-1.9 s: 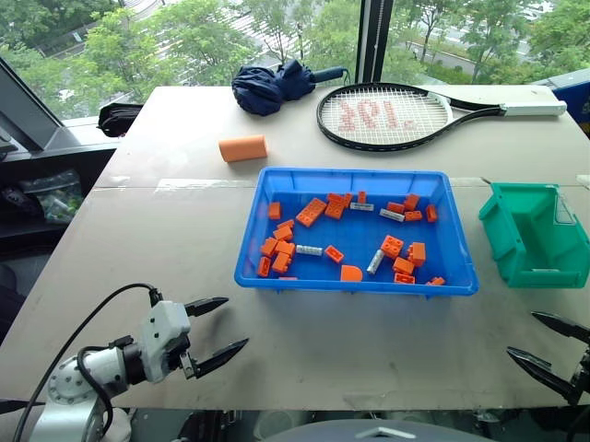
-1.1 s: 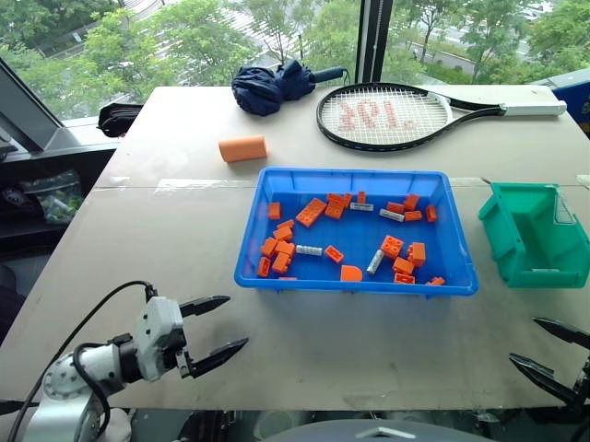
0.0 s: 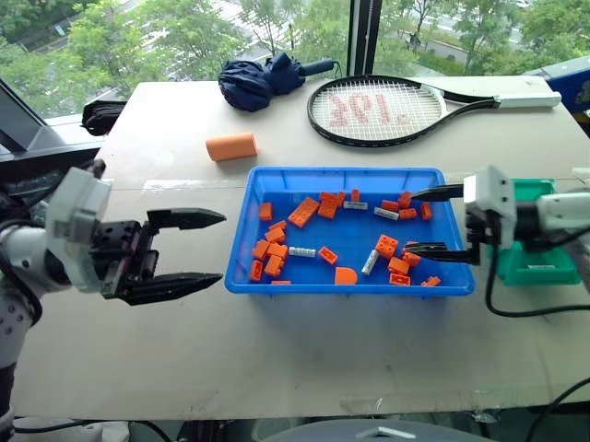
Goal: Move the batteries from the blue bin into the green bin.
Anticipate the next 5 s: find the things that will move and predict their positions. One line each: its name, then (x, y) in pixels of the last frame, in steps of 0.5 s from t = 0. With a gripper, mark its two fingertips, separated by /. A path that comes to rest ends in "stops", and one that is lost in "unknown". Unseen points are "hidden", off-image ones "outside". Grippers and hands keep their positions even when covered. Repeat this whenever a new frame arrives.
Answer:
white battery: (370, 262) (366, 260) (366, 259) (364, 252) (365, 221) (473, 202) (517, 234) (517, 244) (515, 243) (512, 242) hidden
white battery: (302, 251) (299, 250) (298, 250) (297, 250) (300, 250) (299, 250) (299, 250) (296, 251) (294, 253) (292, 254) (303, 214)
left gripper: (227, 218)/(223, 275) (230, 215)/(218, 277) (219, 216)/(205, 279) (220, 214)/(205, 277) (231, 201)/(217, 266) (274, 168)/(275, 224) (296, 159)/(301, 211) (271, 173)/(276, 225) (241, 189)/(245, 241) (211, 205)/(214, 257) (211, 199)/(214, 252)
right gripper: (410, 196)/(404, 248) (362, 224)/(373, 269) (351, 245)/(371, 277) (355, 251)/(359, 261) (358, 219)/(359, 228) (466, 200)/(463, 209) (535, 193)/(512, 217) (492, 197)/(465, 228) (402, 221)/(387, 242) (312, 245)/(310, 257) (305, 211)/(303, 222)

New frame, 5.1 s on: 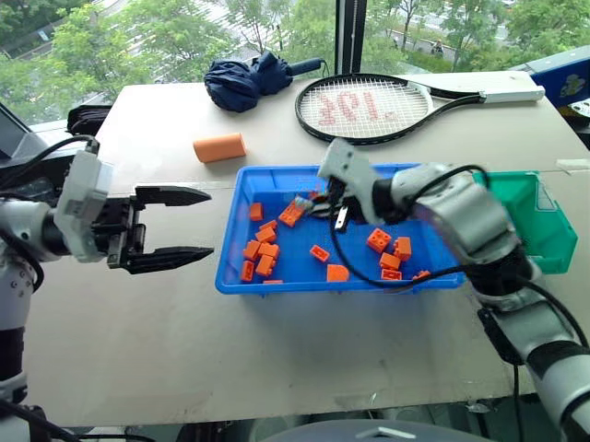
white battery: (306, 204) (462, 183) (525, 210) (519, 226) hidden hidden hidden hidden (523, 226) (521, 230) (519, 234)
white battery: hidden (379, 210) (380, 210) (377, 210) (378, 210) (387, 209) (442, 205) (497, 201) (535, 204) (529, 211) (522, 219)
left gripper: (212, 197)/(215, 250) (270, 157)/(279, 213) (300, 156)/(311, 210) (282, 167)/(291, 218) (259, 178)/(269, 224) (262, 175)/(272, 223) (285, 164)/(293, 215) (309, 153)/(313, 207) (318, 149)/(322, 202) (288, 161)/(296, 211) (258, 172)/(269, 219)
right gripper: (308, 202)/(305, 213) (462, 181)/(455, 192) (525, 208)/(519, 217) (502, 188)/(493, 196) (394, 193)/(375, 213) (390, 200)/(375, 218) (443, 199)/(432, 213) (496, 198)/(489, 208) (521, 201)/(515, 210) (452, 200)/(445, 212) (383, 198)/(374, 215)

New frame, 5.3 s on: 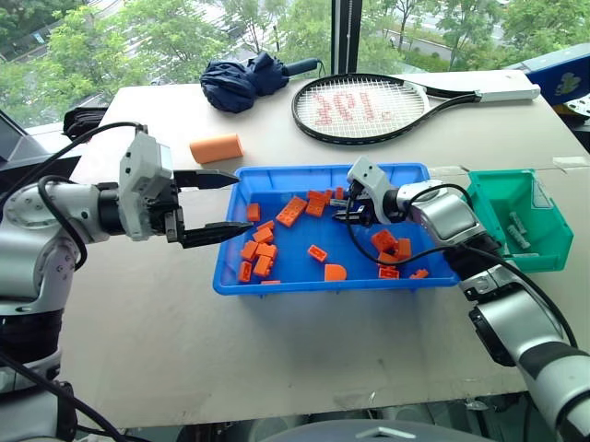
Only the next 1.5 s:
white battery: (342, 203) (382, 165) (487, 186) hidden
left gripper: (240, 180)/(254, 224) (266, 167)/(279, 214) (316, 153)/(322, 201) (300, 169)/(307, 215)
right gripper: (342, 197)/(332, 216) (386, 166)/(381, 175) (490, 187)/(483, 196) (540, 192)/(510, 204)

